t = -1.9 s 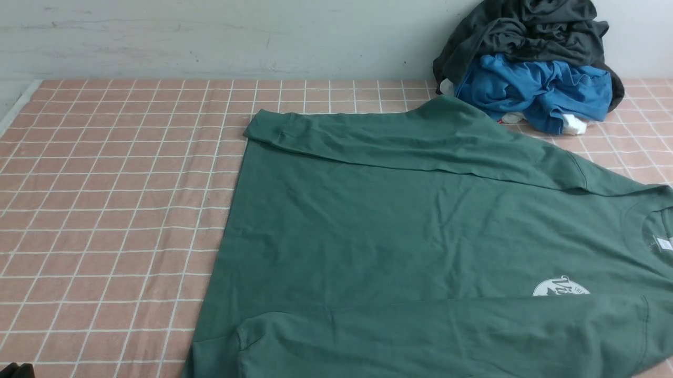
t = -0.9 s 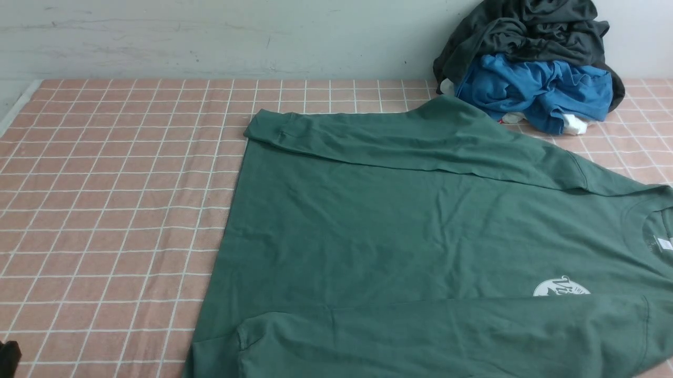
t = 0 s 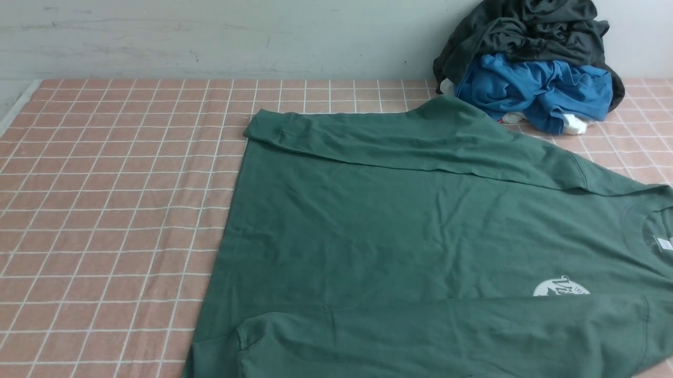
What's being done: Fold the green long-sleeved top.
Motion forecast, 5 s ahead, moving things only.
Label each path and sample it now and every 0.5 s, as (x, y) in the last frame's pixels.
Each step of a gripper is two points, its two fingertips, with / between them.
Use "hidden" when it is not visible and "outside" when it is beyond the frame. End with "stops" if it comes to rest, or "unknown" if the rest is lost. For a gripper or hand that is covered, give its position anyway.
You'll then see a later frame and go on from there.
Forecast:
robot's left gripper: outside (171, 343)/(186, 346) (199, 355)/(220, 358) (211, 317)/(213, 318) (213, 179)/(215, 179) (223, 122)/(249, 128) (241, 125)/(260, 123) (247, 104)/(248, 104) (205, 168)/(206, 169) (186, 230)/(208, 241) (221, 367)/outside
robot's right gripper: outside (594, 321)/(594, 321) (574, 298)/(574, 298) (573, 297)/(573, 297) (573, 297)/(573, 297) (572, 295)/(572, 295) (572, 295)/(572, 295) (577, 295)/(577, 295) (580, 281)/(580, 281) (572, 296)/(572, 296) (569, 294)/(569, 294)

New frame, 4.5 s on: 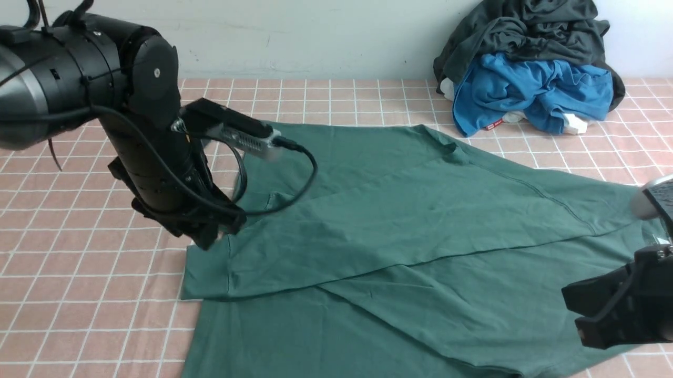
green long-sleeved top: (423, 262) (424, 262) (428, 258) (434, 252) (435, 252) (435, 252) (435, 252) (434, 248) (417, 226) (406, 213) (406, 213)
robot's left gripper: (186, 230)/(208, 241) (221, 367)/outside (224, 374)/(224, 375) (205, 313)/(205, 314) (205, 314)/(205, 314) (201, 318)/(201, 319) (203, 321)/(203, 321) (203, 321)/(203, 322) (207, 170)/(208, 171) (227, 143)/(228, 144) (229, 222)/(251, 234)
robot's right gripper: (572, 296)/(572, 296) (569, 294)/(569, 294) (567, 297)/(567, 297) (603, 340)/(609, 331) outside/(626, 346) (614, 350)/(614, 350) (617, 369)/(627, 342) (620, 330)/(620, 329) (633, 233)/(634, 232) (597, 183)/(598, 182) (581, 197)/(581, 197)

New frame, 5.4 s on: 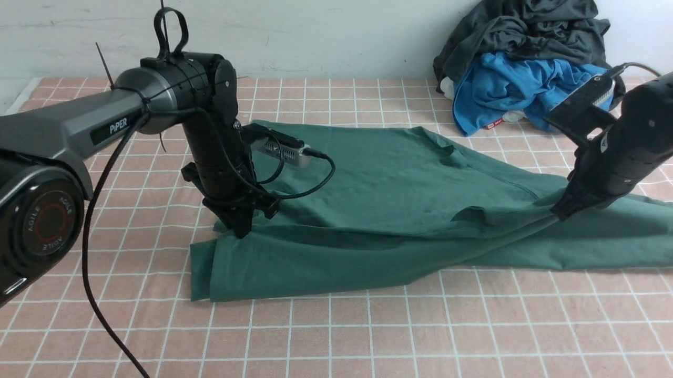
robot's left gripper: (240, 232)/(242, 233) (231, 154)/(233, 155) (230, 204)/(241, 210) (235, 202)/(237, 203) (229, 189)/(246, 199) (237, 189)/(238, 190) (229, 185)/(247, 194) (236, 187)/(238, 189) (236, 192)/(239, 193) (233, 182)/(241, 186) (241, 190)/(242, 190)

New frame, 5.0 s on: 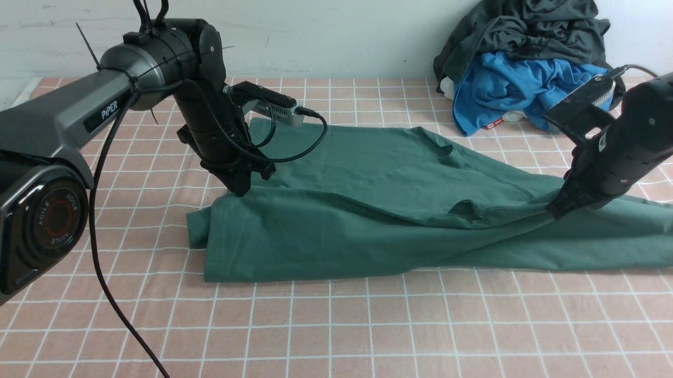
green long-sleeved top: (405, 210) (410, 198) (422, 179) (426, 180) (429, 181) (429, 181) (429, 181) (430, 180) (432, 179) (432, 178) (437, 177)
robot's left gripper: (241, 189)/(243, 190) (246, 137)/(246, 137) (243, 79)/(244, 80) (244, 89)/(253, 93) (248, 82)/(254, 83) (271, 69)/(271, 69) (224, 48)/(224, 48) (183, 186)/(183, 186) (125, 235)/(125, 235) (98, 294)/(98, 294) (98, 263)/(98, 263)
robot's right gripper: (576, 200)/(577, 200) (587, 188)/(587, 188) (568, 139)/(569, 138) (549, 135)/(560, 130) (454, 141)/(455, 141) (484, 89)/(485, 89) (508, 145)/(515, 142) (516, 158)/(526, 153) (520, 145)/(528, 143) (632, 155)/outside (640, 211)/(667, 218)

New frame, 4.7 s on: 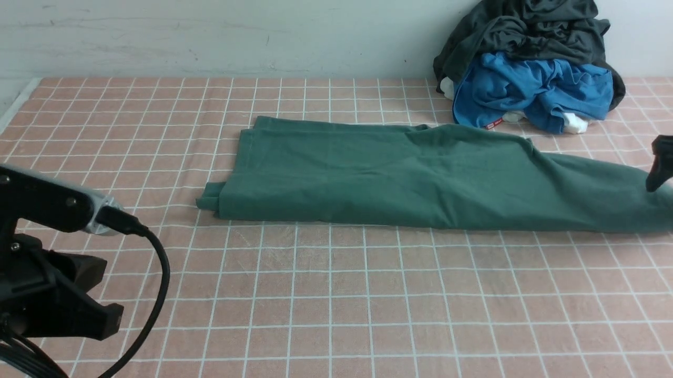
green long-sleeved top: (432, 178) (441, 175) (452, 169) (419, 177) (408, 178) stops
robot's left gripper: (98, 271)/(98, 271) (98, 263)/(98, 263) (111, 267)/(111, 267) (111, 268)/(111, 268) (64, 238)/(64, 238) (5, 239)/(5, 239) outside outside stops
robot's right gripper: (650, 186)/outside (656, 192)/(662, 193) (613, 56)/(620, 56) (334, 146)/(343, 145) (349, 123)/(376, 113) (297, 170)/(298, 170) outside (609, 250)/(609, 250) (638, 371)/(638, 371) (662, 373)/(662, 373) outside

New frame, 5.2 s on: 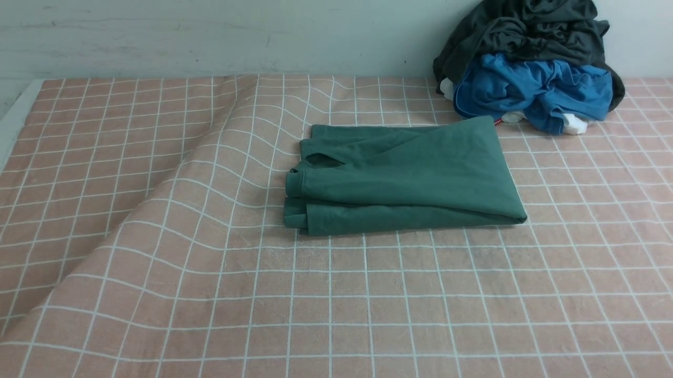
robot's left gripper: outside (5, 320)/(5, 320) outside stops

